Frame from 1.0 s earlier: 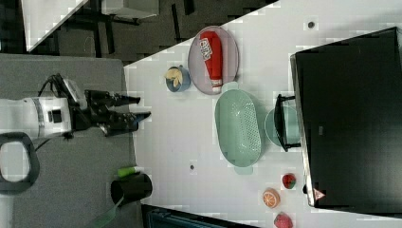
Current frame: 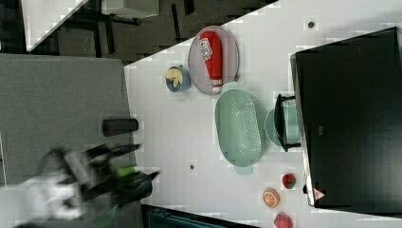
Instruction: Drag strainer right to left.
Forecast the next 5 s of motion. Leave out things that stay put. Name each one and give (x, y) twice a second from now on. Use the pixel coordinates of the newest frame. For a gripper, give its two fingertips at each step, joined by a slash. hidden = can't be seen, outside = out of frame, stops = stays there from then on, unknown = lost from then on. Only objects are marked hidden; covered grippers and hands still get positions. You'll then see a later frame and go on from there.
green oval strainer: (239, 128) (239, 128) (239, 128) (235, 131) (228, 135) (219, 137) (211, 140) (202, 140) (192, 139) (182, 138) (172, 137)
black robot gripper: (141, 146)/(160, 172) (180, 132)/(193, 157) (219, 118)/(226, 142) (233, 124)/(237, 148) (230, 127)/(234, 151) (220, 128)/(223, 151) (210, 129)/(212, 152) (201, 129)/(202, 151) (191, 129)/(193, 150) (182, 129)/(183, 150) (175, 127)/(176, 148)

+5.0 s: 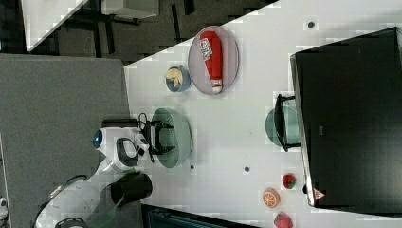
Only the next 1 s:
black robot gripper: (174, 127)/(175, 147) (169, 129)/(171, 149) (164, 130)/(167, 150)

